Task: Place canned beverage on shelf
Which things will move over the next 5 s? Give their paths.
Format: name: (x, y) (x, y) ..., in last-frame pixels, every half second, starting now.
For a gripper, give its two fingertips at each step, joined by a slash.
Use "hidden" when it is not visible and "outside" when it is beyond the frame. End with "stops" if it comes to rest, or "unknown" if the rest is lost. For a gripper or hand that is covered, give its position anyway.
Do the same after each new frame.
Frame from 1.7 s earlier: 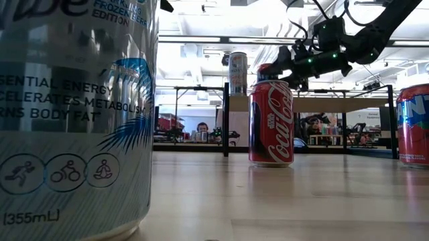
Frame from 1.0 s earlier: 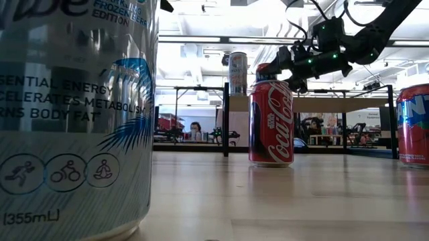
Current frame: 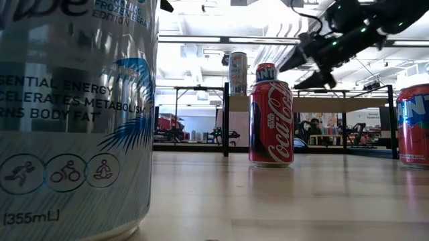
red Coca-Cola can: (271, 124) (271, 124) (271, 124) (271, 124) (271, 124) (271, 124) (271, 124) (276, 119) (282, 112) (303, 74) (321, 49)
robot's right gripper: (281, 71)/(295, 88) (319, 76)/(338, 98) (353, 71)/(378, 91) (318, 53)/(342, 72) (259, 44)/(289, 65) (250, 71)/(281, 86) (253, 89)/(282, 100) (258, 98)/(281, 108) (273, 96)/(289, 103) (297, 46)/(309, 59) (323, 24)/(336, 35)

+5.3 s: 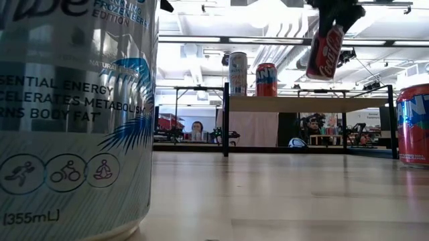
red Coca-Cola can: (325, 52) (325, 71) (323, 78) (323, 81) (324, 80) (324, 80) (325, 81) (325, 82) (325, 82) (324, 82) (321, 82)
robot's right gripper: (323, 39)/(334, 45) (318, 63)/(329, 68) (314, 60)/(326, 62) (320, 69)/(334, 72) (318, 68)/(332, 70) (317, 71)/(331, 74) (319, 71)/(335, 74) (316, 64)/(336, 66) (326, 51)/(352, 50) (314, 77)/(340, 81) (315, 77)/(340, 80)

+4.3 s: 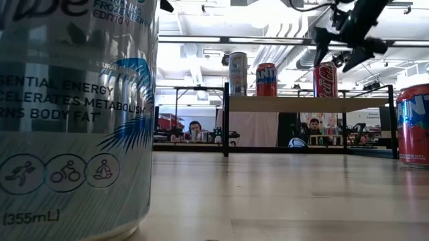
red Coca-Cola can: (325, 82) (322, 82) (319, 83) (316, 83) (316, 83) (316, 83) (316, 83) (316, 83) (318, 82) (329, 79) (336, 82)
robot's right gripper: (315, 67)/(341, 72) (314, 79)/(340, 82) (314, 81)/(333, 84) (316, 85)/(324, 87) (311, 80)/(329, 85) (307, 75)/(332, 79) (304, 84)/(328, 87) (305, 84)/(325, 87) (306, 84)/(324, 87) (320, 78)/(339, 79) (326, 81)/(346, 82)

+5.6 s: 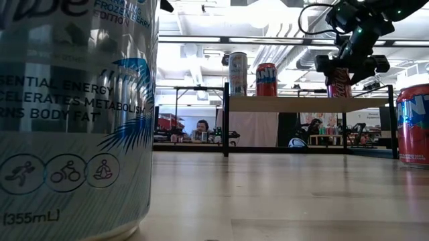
robot's right gripper: (327, 83)/(347, 84) (326, 83)/(346, 84) (324, 83)/(348, 85) (323, 85)/(350, 88) (337, 84)/(367, 90) (357, 68)/(386, 83) (362, 43)/(384, 69) (344, 45)/(364, 75) outside outside outside

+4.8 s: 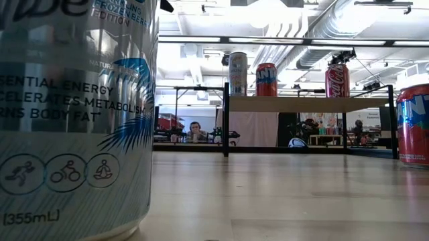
white and blue Celsius can: hidden hidden hidden hidden hidden hidden hidden (363, 80) (333, 96) (314, 105) (314, 112)
robot's right gripper: outside outside outside outside outside outside outside (361, 31)/(349, 54) (329, 62)/(314, 75) (322, 75)/(300, 83) (326, 86)/(301, 94)

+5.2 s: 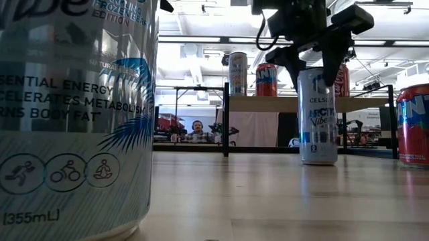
white and blue Celsius can: (317, 116) (313, 117) (309, 118) (307, 118) (307, 118) (307, 118) (304, 119) (302, 119) stops
robot's right gripper: (324, 88)/(299, 94) (323, 90)/(299, 97) (308, 83)/(295, 89) (319, 59)/(323, 67) (301, 28)/(340, 44) (295, 79)/(332, 101) (289, 108)/(328, 128) (271, 112)/(309, 128) (279, 118)/(320, 132) (287, 115)/(326, 122) (284, 112)/(320, 118)

